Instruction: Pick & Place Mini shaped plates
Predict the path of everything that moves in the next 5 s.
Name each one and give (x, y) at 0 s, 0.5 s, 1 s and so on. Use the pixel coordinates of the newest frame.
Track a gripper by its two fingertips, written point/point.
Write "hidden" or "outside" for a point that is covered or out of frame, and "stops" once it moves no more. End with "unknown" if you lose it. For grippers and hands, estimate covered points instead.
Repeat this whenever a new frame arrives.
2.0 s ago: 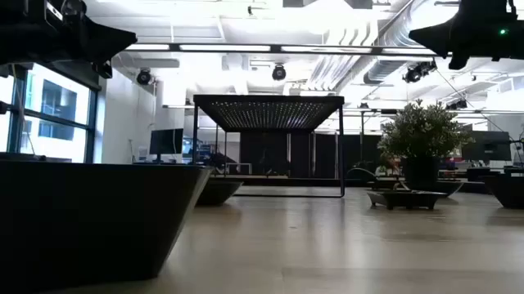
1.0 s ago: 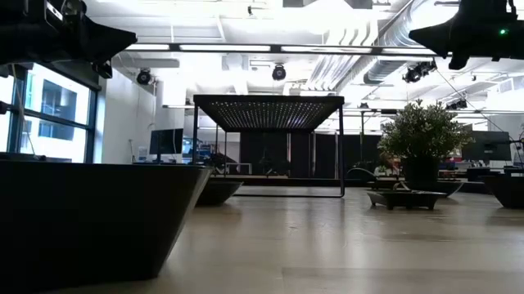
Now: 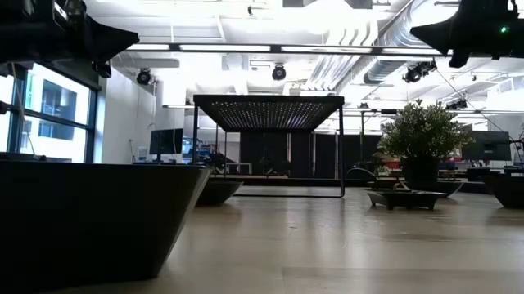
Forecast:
black footed mini plate: (406, 199) (406, 199) (406, 199) (406, 199) (406, 199) (406, 199) (407, 194) (396, 183) (326, 9) (292, 47) (277, 89)
robot's left gripper: (138, 37)/(138, 37) (140, 34)/(140, 34) (139, 32)/(139, 32) (142, 53)/(142, 53) (143, 71)/(143, 71) (143, 70)/(143, 70) (143, 70)/(143, 70) (143, 75)/(143, 75) stops
robot's right gripper: (412, 29)/(412, 29) outside (372, 3)/(372, 3) (419, 21)/(419, 21) (458, 77)/(464, 91) (425, 183)/(438, 191) (426, 203)/(429, 205) (421, 169)/(421, 169) (336, 16)/(336, 17) (292, 52)/(292, 52) (285, 94)/(285, 94)

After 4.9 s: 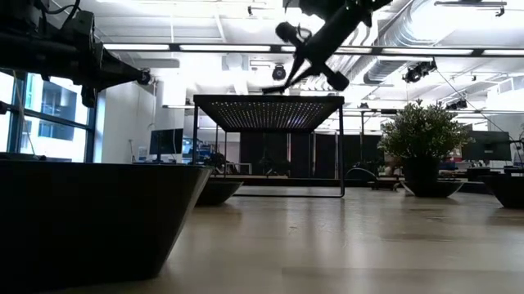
black angular mini bowl: hidden hidden hidden hidden hidden hidden hidden hidden hidden (138, 131) (172, 76)
robot's left gripper: (142, 76)/(142, 76) (142, 76)/(142, 76) (142, 76)/(142, 76) (142, 76)/(142, 76) (142, 76)/(143, 76) (147, 89)/(147, 89) (132, 131)/(132, 131) (127, 154)/(129, 153) (117, 173)/(121, 172) (121, 156)/(121, 156) (155, 59)/(156, 59)
robot's right gripper: (284, 90)/(285, 90) (284, 104)/(284, 104) (285, 106)/(285, 106) (283, 111)/(283, 111) (282, 110)/(286, 113) (303, 55)/(304, 55) (315, 27)/(315, 27) (326, 19)/(326, 19) (326, 19)/(326, 19) (326, 20)/(326, 20) (345, 7)/(345, 7)

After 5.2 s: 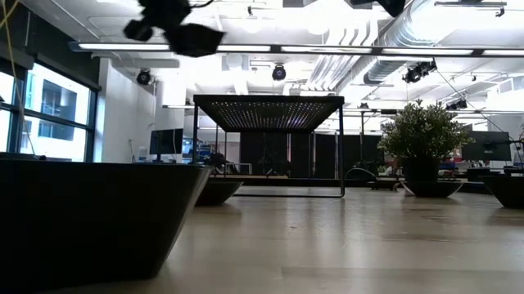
black angular mini bowl: (195, 40) (248, 69) (264, 83) (267, 82) (270, 79) (273, 78) (274, 84) (277, 88) stops
robot's left gripper: (187, 44)/(187, 44) (241, 78)/(241, 78) (247, 83)/(247, 83) (248, 82)/(248, 82) (253, 78)/(253, 78) (252, 80)/(252, 80) (254, 86)/(254, 86) (256, 90)/(258, 89) (253, 92)/(258, 89) (253, 79)/(254, 79) (261, 28)/(261, 28)

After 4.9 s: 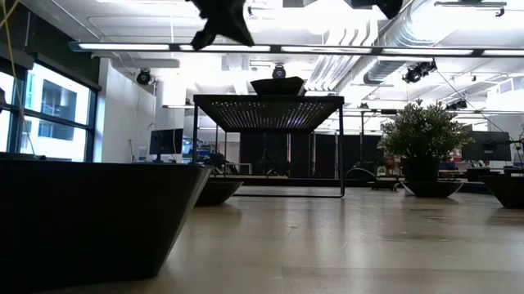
shallow black mini dish: (432, 189) (432, 189) (432, 189) (432, 189) (426, 187) (406, 152) hidden hidden hidden hidden hidden
robot's left gripper: (253, 44)/(253, 44) (252, 20)/(252, 20) (195, 34)/(195, 34) (182, 47)/(182, 47) (181, 55)/(181, 55) (180, 59)/(180, 59) (179, 61)/(179, 61) (177, 62)/(177, 62) (176, 63)/(176, 63) (176, 63)/(176, 63) (175, 69)/(175, 69)
robot's right gripper: (350, 5)/(350, 5) (347, 31)/(347, 31) (395, 100)/(396, 101) (437, 164)/(455, 171) (443, 190)/(452, 194) (416, 161)/(416, 162) (364, 79)/(364, 79) (307, 86)/(307, 86) (285, 103)/(285, 103) (282, 113)/(282, 114) (279, 114)/(284, 117)

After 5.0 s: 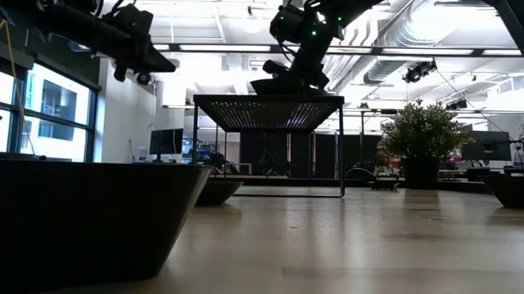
robot's left gripper: (175, 69)/(175, 69) (169, 75)/(169, 75) (169, 87)/(169, 87) (95, 86)/(95, 86) (22, 99)/(15, 87) outside outside outside outside outside outside
robot's right gripper: (279, 114)/(284, 117) (287, 67)/(294, 73) (305, 54)/(305, 55) (329, 51)/(329, 51) (332, 52)/(332, 53) (332, 52)/(332, 52) (332, 52)/(332, 52) (331, 47)/(331, 48) stops

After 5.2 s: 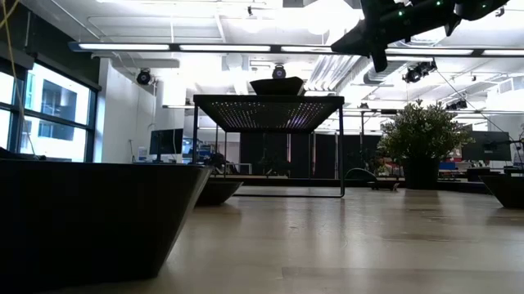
black angular mini bowl: hidden hidden (268, 47) (275, 58) (275, 77) (275, 85) stops
robot's left gripper: outside (130, 20)/(130, 19) (235, 50)/(235, 50) (262, 71)/(262, 71) (257, 81)/(259, 79) (256, 80)/(260, 77) (260, 37)/(260, 37) (223, 57)/(223, 57) (211, 70)/(211, 70) (210, 74)/(210, 73) (207, 76)/(207, 76)
robot's right gripper: (331, 47)/(331, 48) (331, 47)/(331, 47) (331, 47)/(331, 47) (330, 45)/(330, 46) (330, 45)/(330, 45) (330, 45)/(330, 45) (345, 54)/(345, 55) (433, 52)/(432, 52) outside outside outside

